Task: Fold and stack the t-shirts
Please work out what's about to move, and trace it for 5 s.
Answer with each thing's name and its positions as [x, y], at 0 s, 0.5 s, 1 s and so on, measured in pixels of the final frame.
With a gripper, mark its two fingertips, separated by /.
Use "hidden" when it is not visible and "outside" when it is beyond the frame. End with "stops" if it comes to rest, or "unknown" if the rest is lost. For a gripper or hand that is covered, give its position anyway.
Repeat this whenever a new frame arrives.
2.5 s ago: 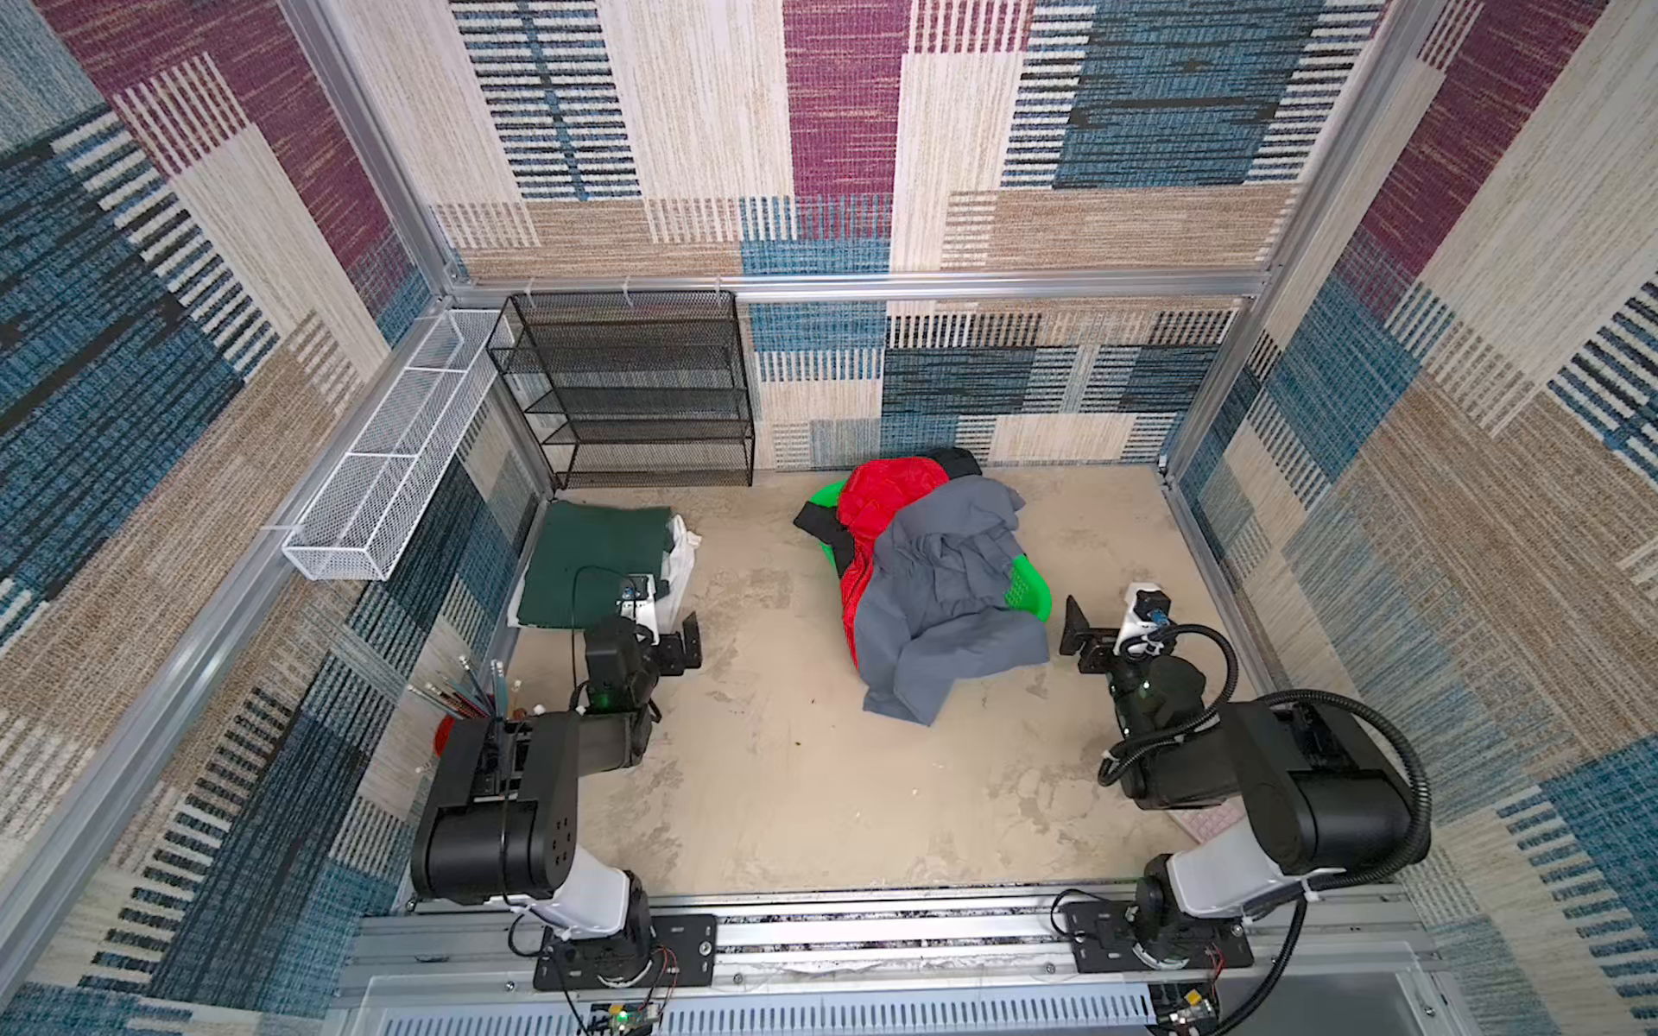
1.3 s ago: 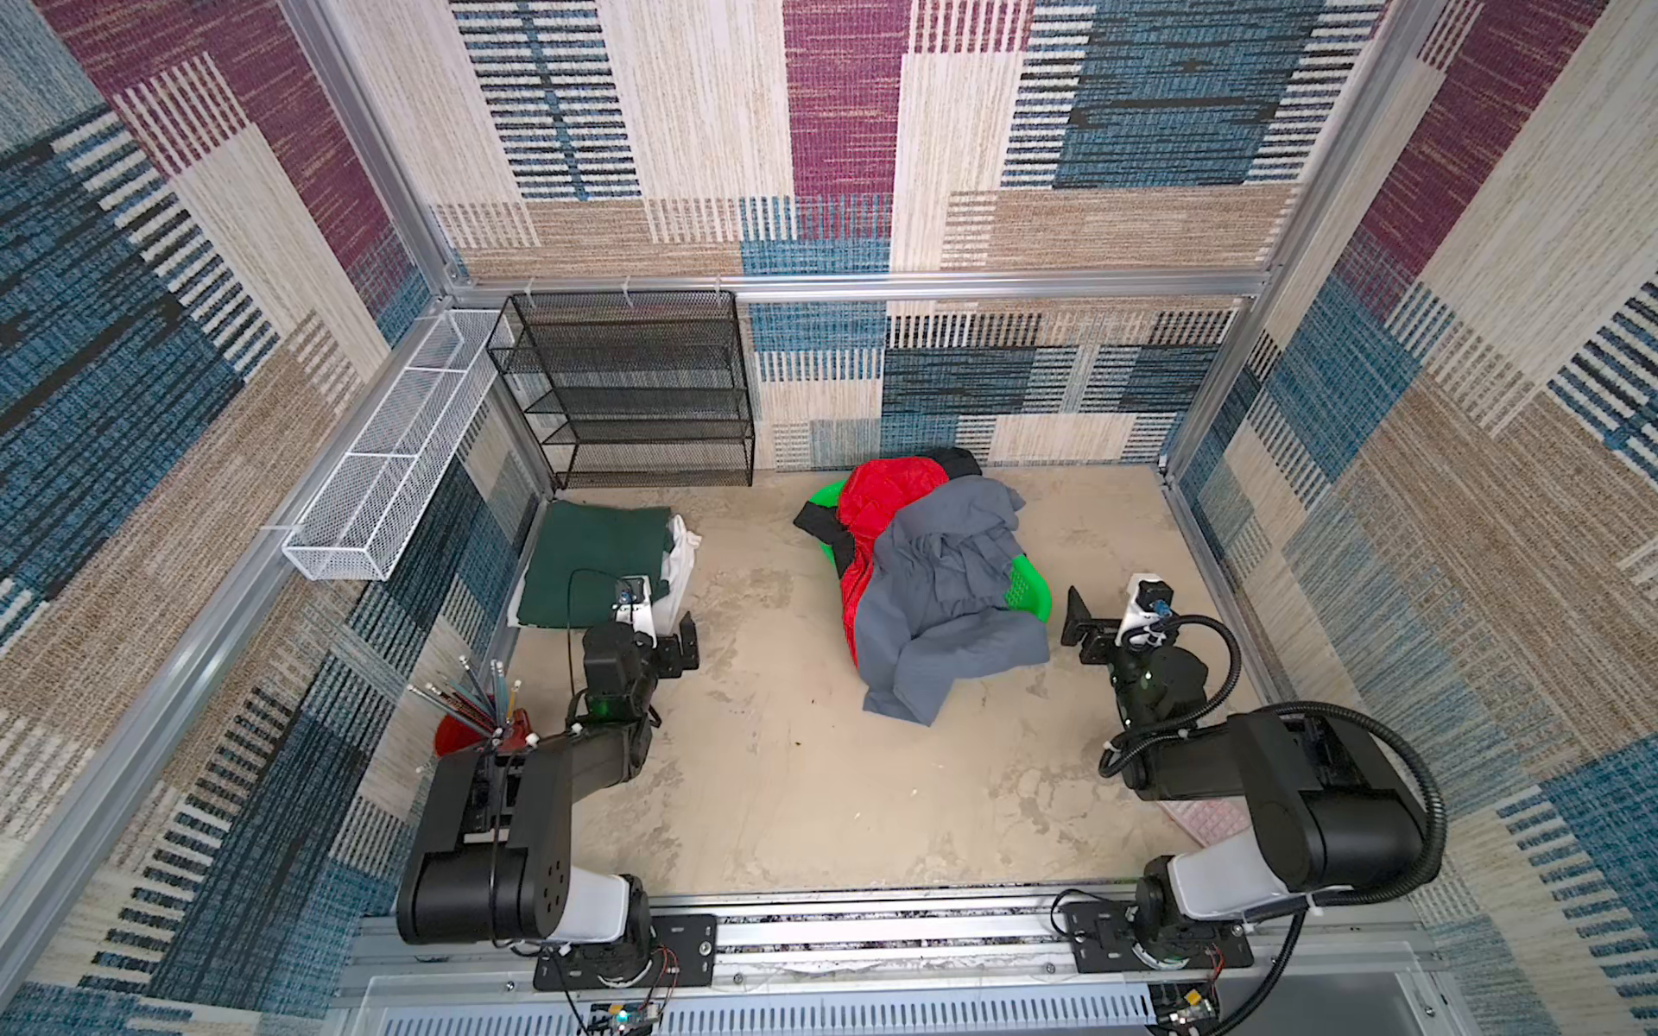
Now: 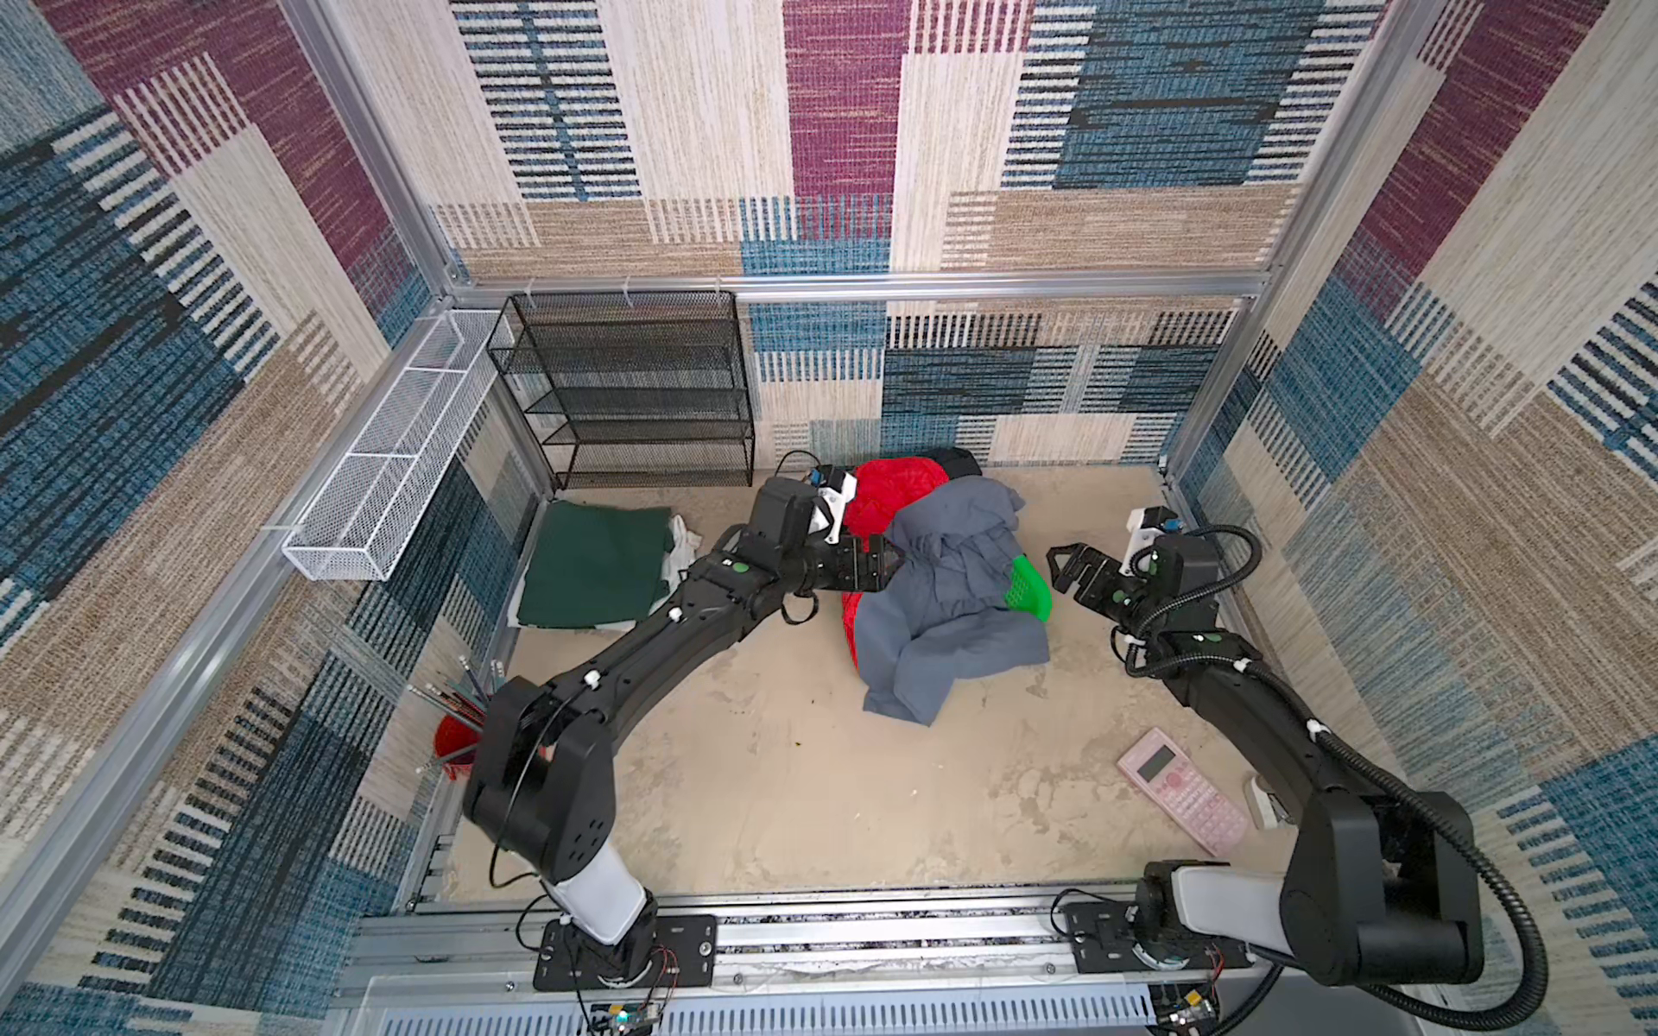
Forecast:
left gripper: [886, 536]/[904, 557] [902, 566]/[904, 598] [893, 572]/[891, 607] [897, 569]/[893, 605] [899, 561]/[895, 599] [897, 558]/[895, 597] [900, 562]/[897, 601] [901, 565]/[901, 604] [901, 570]/[899, 609] [909, 575]/[912, 606] [964, 589]/[963, 613]
right gripper: [1049, 552]/[1080, 544] [1065, 586]/[1094, 571] [1064, 596]/[1092, 581] [1060, 603]/[1087, 586] [1037, 622]/[1068, 604] [1017, 636]/[1052, 618] [1015, 638]/[1046, 622] [1011, 645]/[1035, 630] [1013, 642]/[1021, 637] [1018, 591]/[1023, 585] [1006, 574]/[1016, 566]

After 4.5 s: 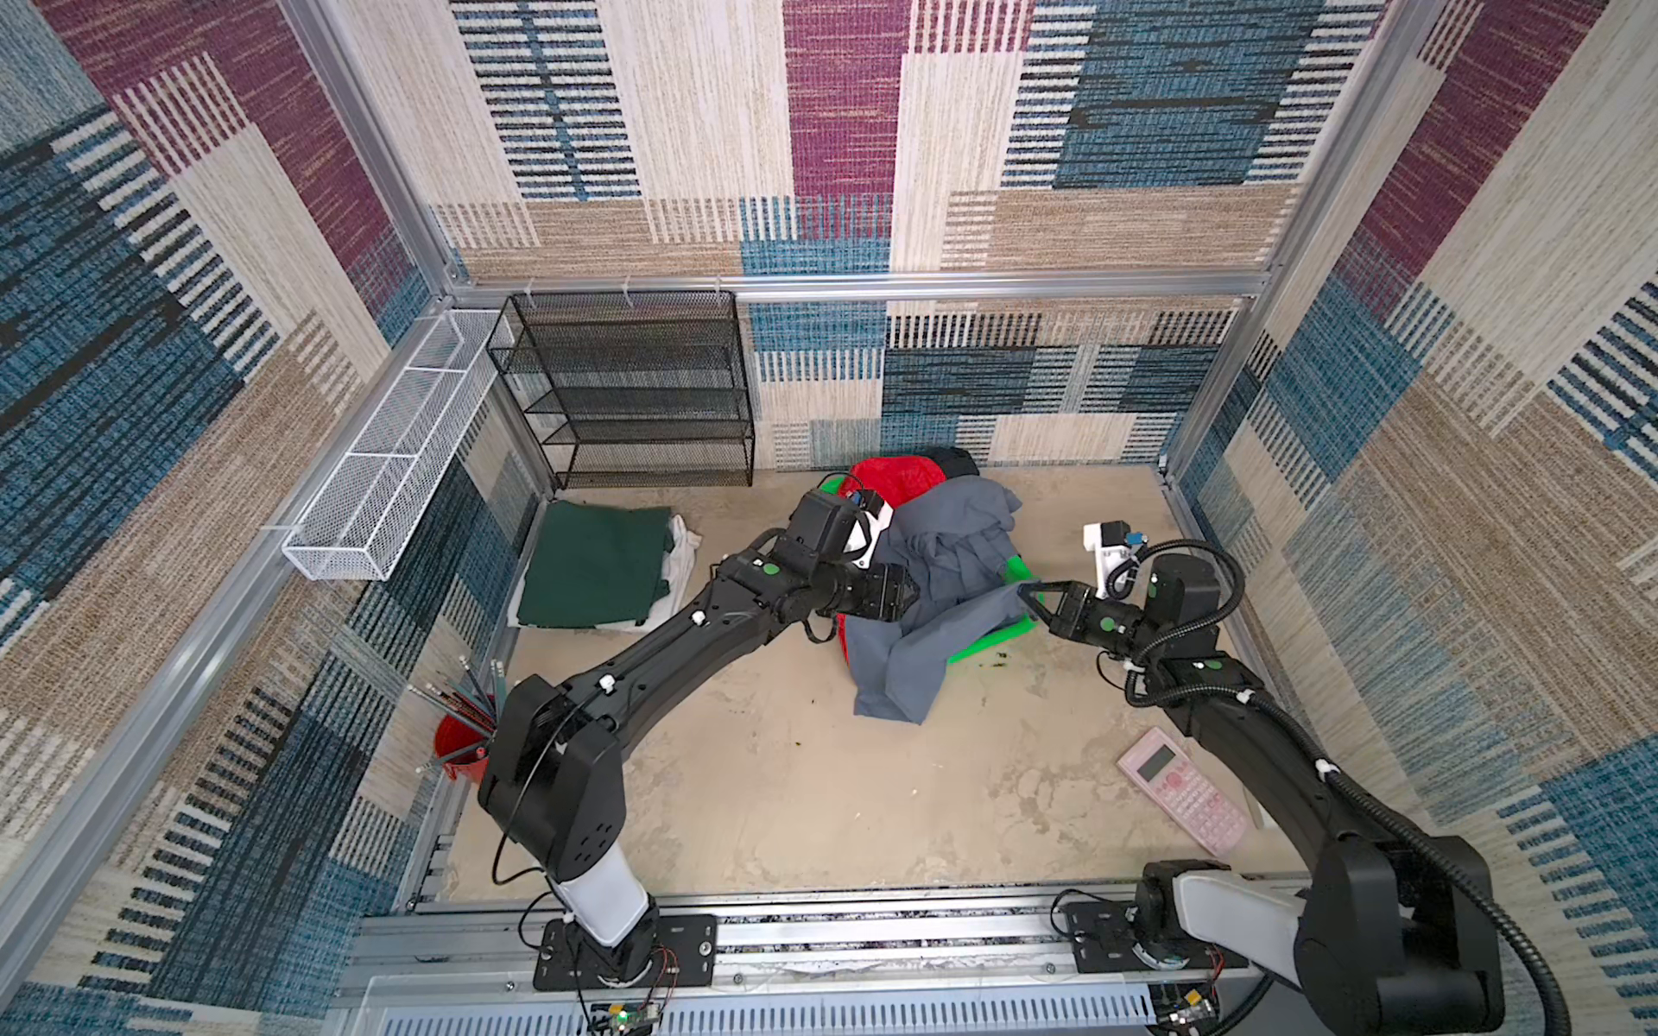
gray t-shirt: [935, 591] [932, 591] [927, 586] [916, 548] [851, 487] [694, 529] [656, 551] [626, 586] [650, 598] [687, 632] [688, 636]
green plastic basket: [925, 570] [925, 570] [925, 570] [925, 570] [925, 570] [923, 570] [921, 568] [973, 549] [1000, 552] [1001, 551] [1019, 548]
red t-shirt: [894, 544] [894, 544] [894, 544] [894, 545] [894, 549] [893, 549] [895, 545] [945, 523] [971, 526] [973, 526] [992, 524]
black t-shirt: [909, 523] [909, 523] [909, 523] [909, 523] [909, 523] [908, 523] [908, 523] [971, 516] [995, 518] [996, 518] [1010, 512]
left gripper: [909, 575]/[912, 606] [964, 589]/[963, 613] [981, 571]/[979, 588] [924, 468]/[924, 480] [795, 349]/[796, 362] [626, 355]/[628, 368] [556, 385]/[558, 398] [544, 410]/[546, 422] [616, 455]/[618, 465] [679, 518]/[682, 526] [686, 524]/[689, 531]
right gripper: [1018, 591]/[1023, 585] [1006, 574]/[1016, 566] [1005, 569]/[1020, 561] [1014, 566]/[1037, 555] [1019, 565]/[1046, 550] [1004, 570]/[1023, 552] [996, 563]/[1006, 552] [1045, 568]/[1051, 549] [1049, 541]/[1062, 508] [935, 545]/[945, 512] [931, 563]/[936, 531]

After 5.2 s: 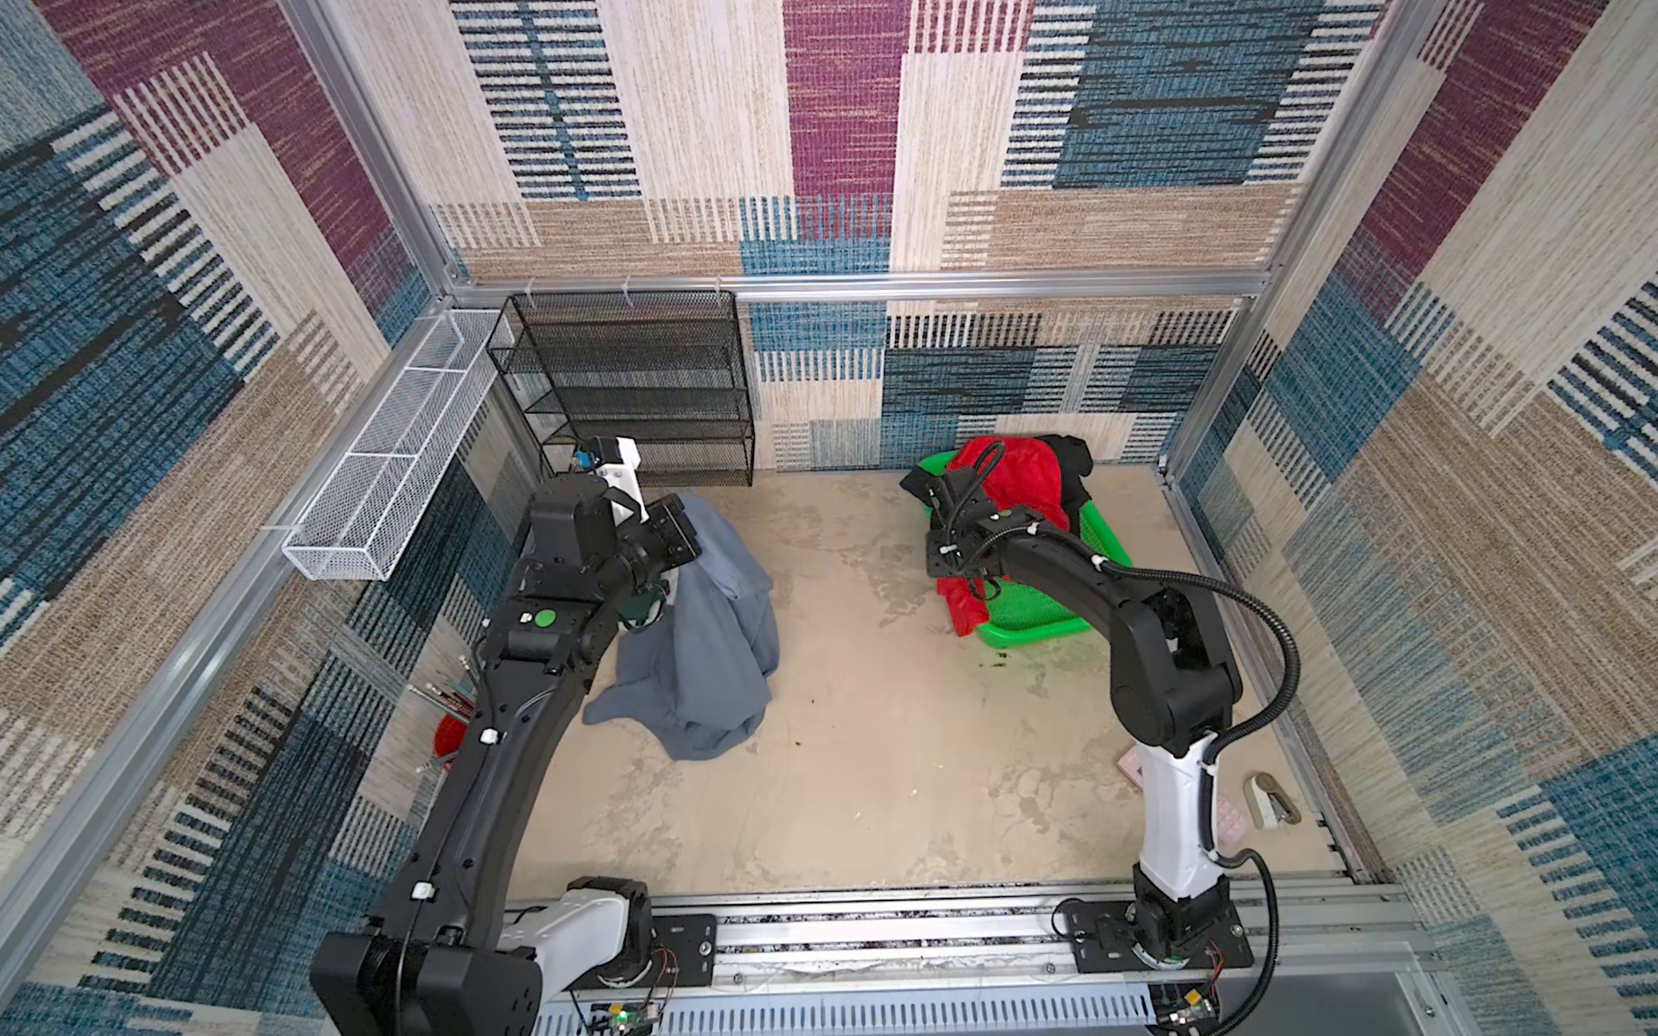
gray t-shirt: [689, 637] [692, 637] [696, 637] [701, 638] [712, 637] [750, 619] [860, 562] [882, 550] [863, 553] [853, 553] [846, 554]
green plastic basket: [1026, 546] [1087, 548] [1129, 543] [1146, 534] [1157, 531] stops
red t-shirt: [1000, 523] [1062, 518] [1109, 511] [1129, 504] stops
black t-shirt: [1016, 510] [1079, 515] [1126, 513] [1145, 505] stops
left gripper: [689, 526]/[692, 534] [703, 526]/[706, 534] [712, 526]/[715, 534] [730, 527]/[732, 535] [766, 518]/[768, 527] [813, 475]/[813, 485] [853, 383]/[853, 393] [816, 409]/[816, 419] [786, 418]/[786, 429] [765, 423]/[765, 433] [758, 427]/[758, 438]
right gripper: [930, 570]/[933, 539] [977, 566]/[978, 535] [1014, 557]/[1014, 526] [1030, 552]/[1030, 519] [1031, 561]/[1033, 527] [1022, 581]/[1032, 549] [994, 602]/[1019, 589] [943, 639]/[965, 620] [931, 650]/[948, 627] [937, 644]/[952, 621] [938, 636]/[951, 613]

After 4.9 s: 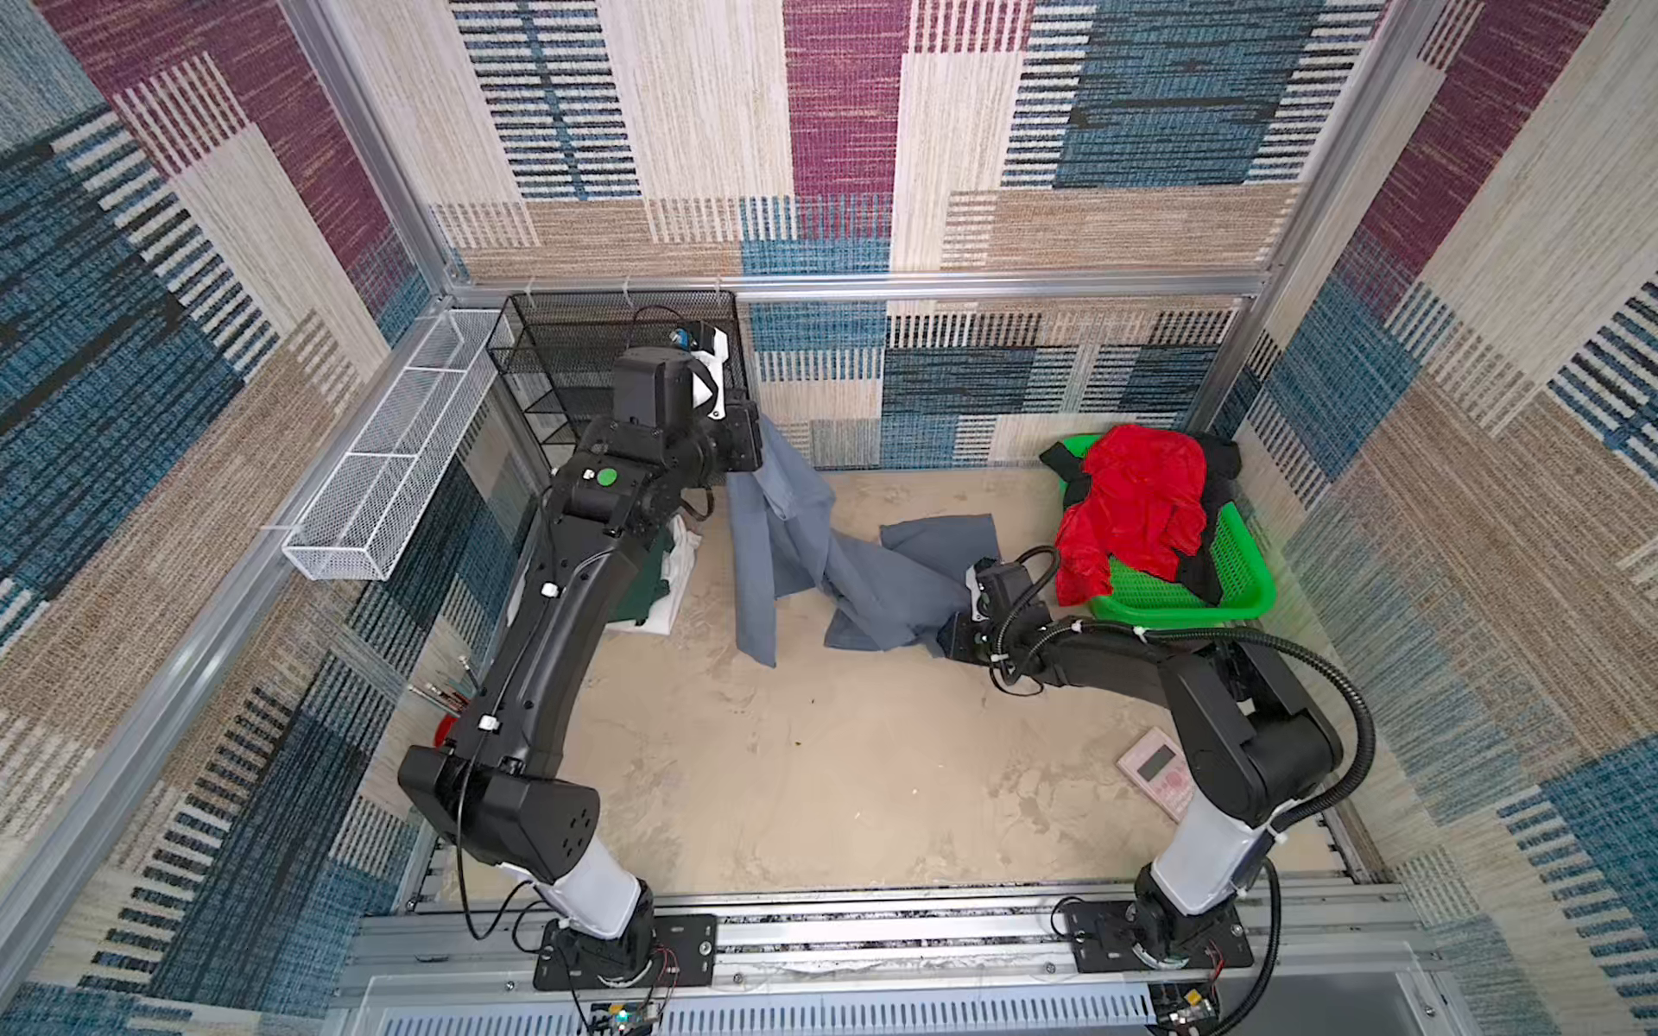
gray t-shirt: [847, 554] [842, 552] [843, 556] [845, 559] [847, 573] [850, 595] [854, 614] [852, 623] stops
left gripper: [759, 427]/[759, 438] [756, 427]/[756, 438] [748, 437]/[748, 447] [741, 445]/[741, 456] [728, 471]/[729, 481] [707, 513]/[709, 524] [695, 547]/[698, 557] [710, 542]/[716, 567] [731, 522]/[741, 569] [733, 539]/[742, 585] [735, 555]/[743, 602]
right gripper: [940, 640]/[953, 616] [933, 627]/[946, 603] [953, 634]/[962, 608] [968, 639]/[974, 614] [984, 612]/[989, 600] [1026, 571]/[1032, 560] [1034, 530]/[1038, 519] [1003, 530]/[1009, 508] [978, 585]/[990, 552] [937, 629]/[944, 605] [895, 674]/[899, 657]

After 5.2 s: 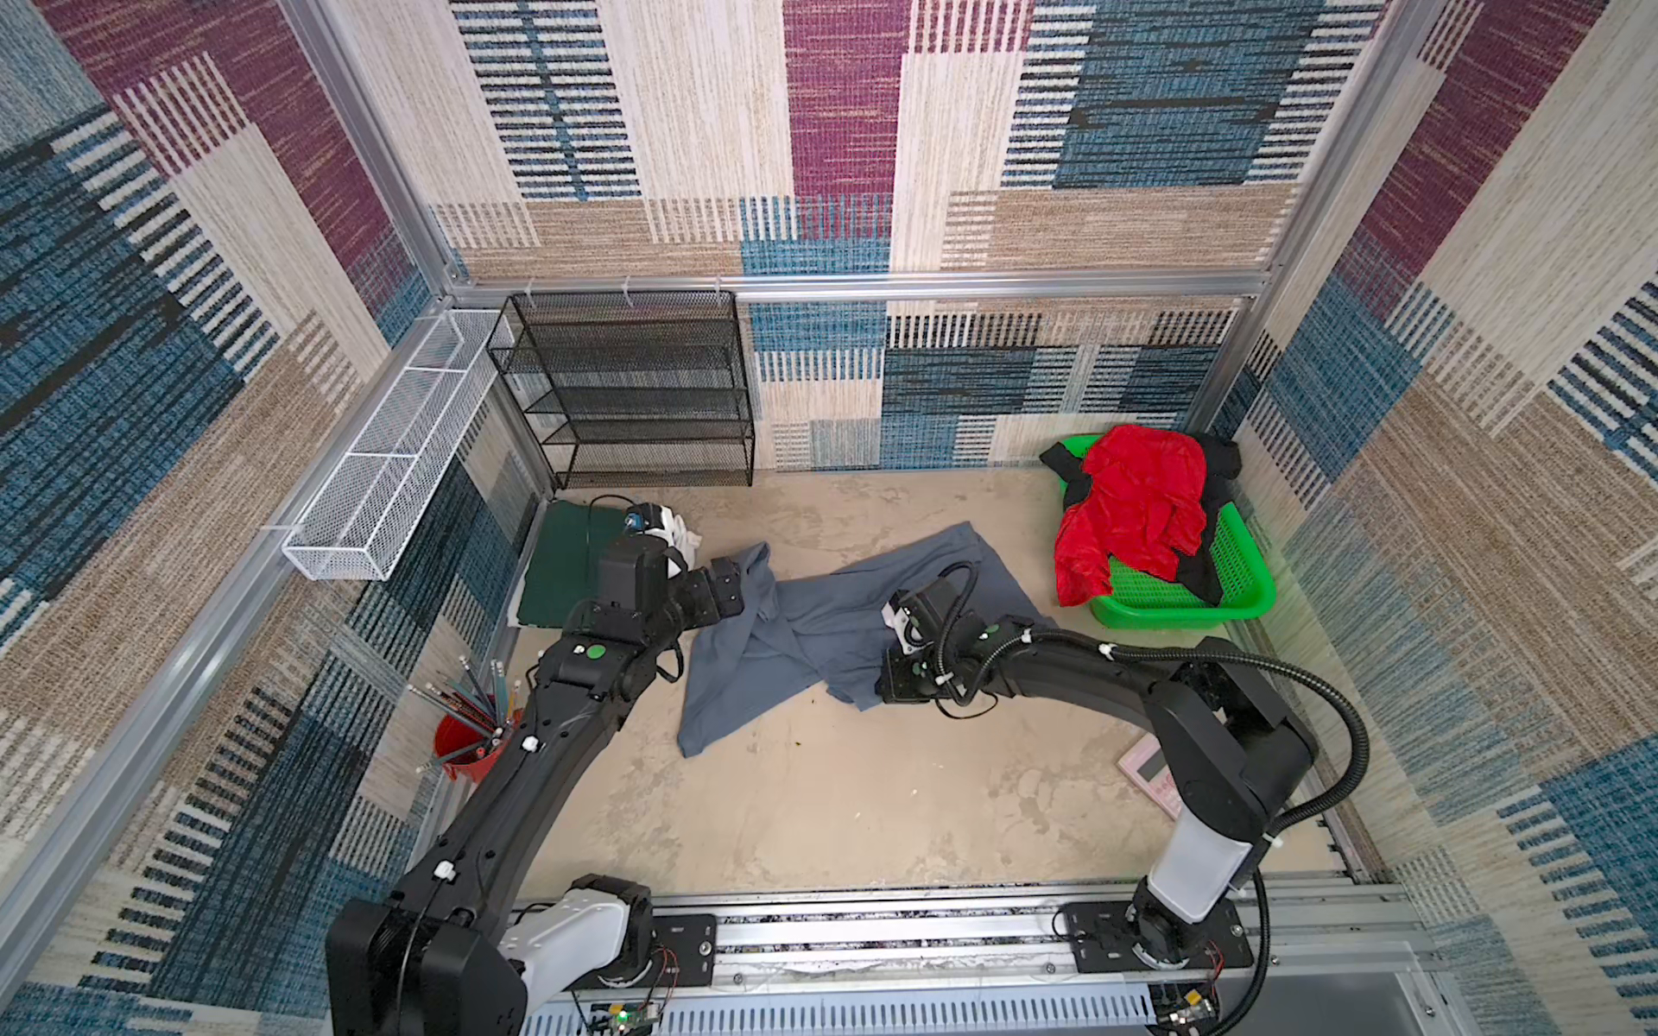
gray t-shirt: [842, 624] [842, 609] [846, 599] [847, 598] [847, 598] [846, 598] [845, 598] [845, 597] [845, 596] [843, 594] [852, 567]
left gripper: [736, 562]/[743, 609] [732, 571]/[740, 618] [732, 575]/[740, 622] [730, 621]/[739, 666] [726, 669]/[740, 711] [724, 682]/[739, 721] [721, 683]/[735, 718] [717, 687]/[726, 709] [715, 689]/[721, 701] [715, 680]/[720, 690] [722, 608]/[726, 617]
right gripper: [878, 692]/[881, 679] [868, 557]/[870, 546] [883, 489]/[886, 465] [934, 544]/[938, 505] [968, 620]/[973, 579] [971, 643]/[977, 604] [966, 631]/[973, 596] [972, 615]/[976, 595] [973, 612]/[976, 601] [970, 602]/[973, 592] [972, 537]/[975, 527]

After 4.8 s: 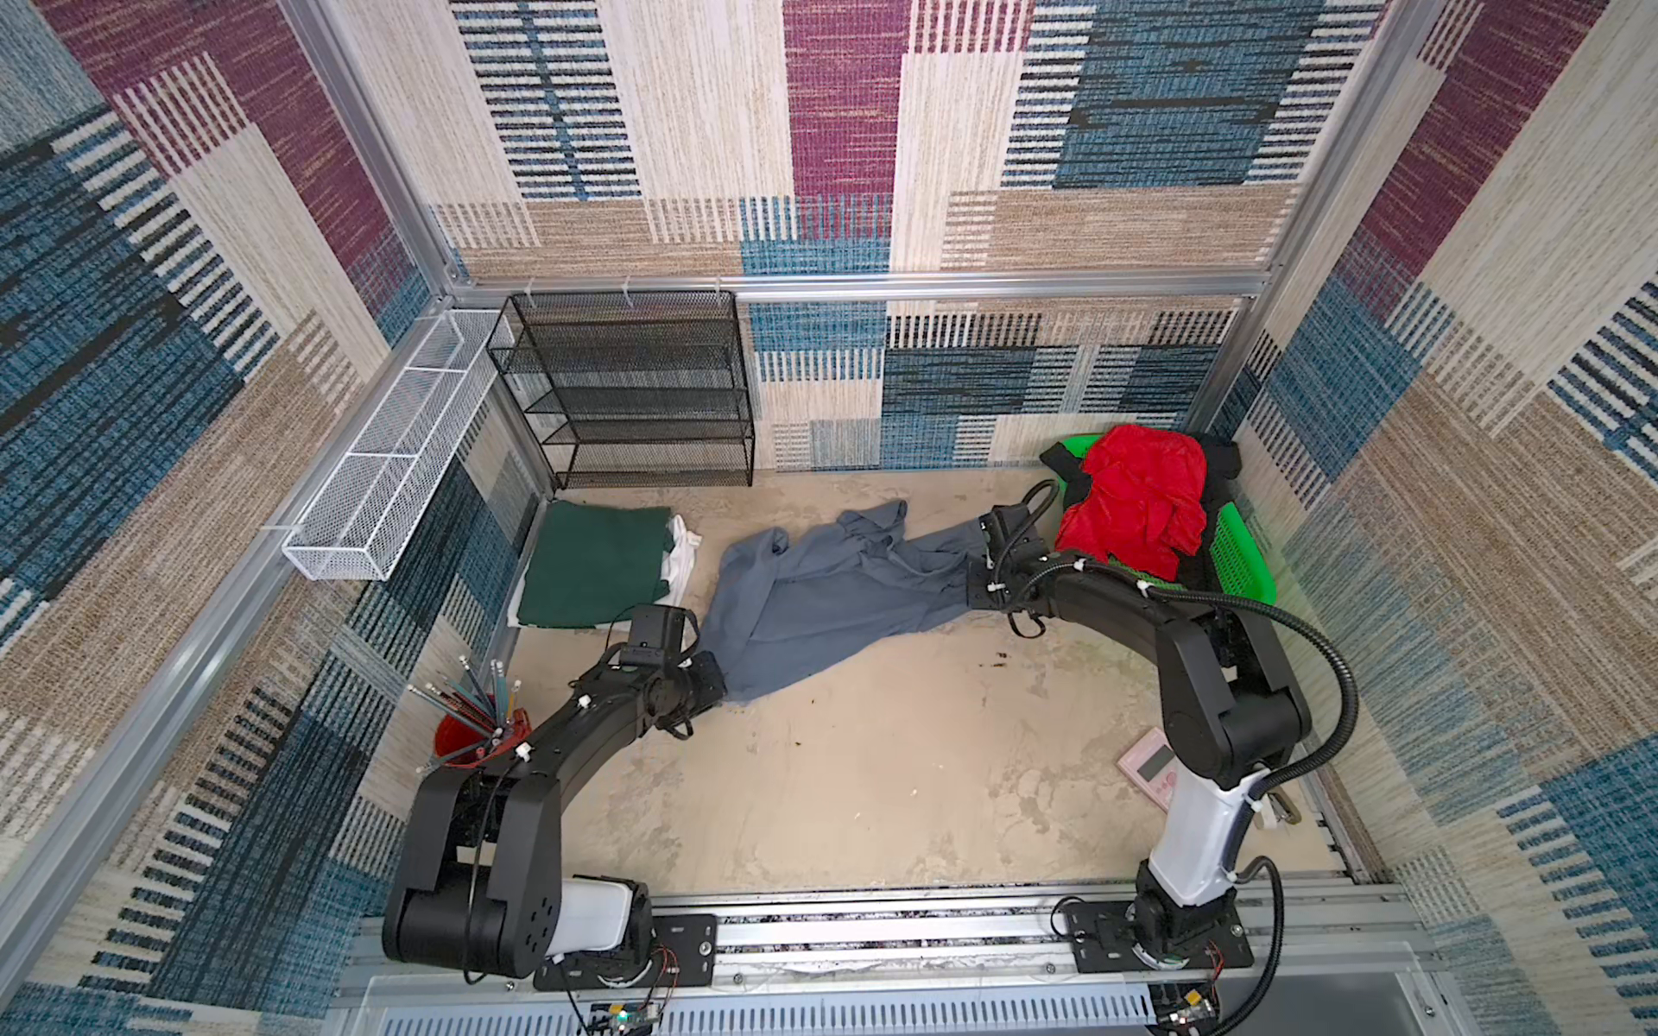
gray t-shirt: [842, 593] [868, 528] [883, 526] [893, 527] [884, 484] [884, 530] [876, 600] [878, 647] stops
left gripper: [715, 671]/[720, 681] [733, 513]/[736, 521] [702, 511]/[705, 521] [705, 468]/[707, 478] [704, 398]/[707, 408] [698, 529]/[701, 539] [681, 659]/[687, 670] [673, 692]/[684, 712] [680, 641]/[704, 682] [712, 557]/[734, 595] [733, 531]/[752, 566]
right gripper: [969, 591]/[971, 580] [977, 456]/[979, 445] [1058, 462]/[1063, 451] [1052, 440]/[1058, 429] [1038, 381]/[1043, 371] [1063, 531]/[1068, 521] [1053, 672]/[1060, 659] [1032, 711]/[1047, 687] [983, 640]/[1006, 606] [944, 545]/[954, 509] [923, 535]/[933, 502]

